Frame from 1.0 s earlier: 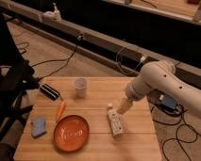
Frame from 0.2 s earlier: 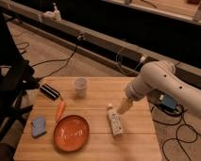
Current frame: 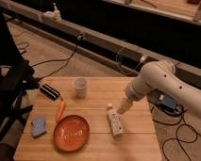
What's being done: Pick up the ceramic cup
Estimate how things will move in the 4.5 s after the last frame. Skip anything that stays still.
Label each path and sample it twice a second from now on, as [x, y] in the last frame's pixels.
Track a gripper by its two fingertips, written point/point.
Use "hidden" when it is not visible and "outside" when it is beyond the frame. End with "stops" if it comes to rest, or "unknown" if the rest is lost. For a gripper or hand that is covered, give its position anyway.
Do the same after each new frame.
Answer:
robot's right gripper: [119, 112]/[125, 92] [119, 112]/[125, 92] [119, 110]/[124, 90] [110, 99]/[113, 80] [96, 90]/[98, 71] [82, 89]/[83, 72] [79, 89]/[80, 72] [79, 96]/[78, 79] [80, 100]/[80, 84] [81, 100]/[82, 91]

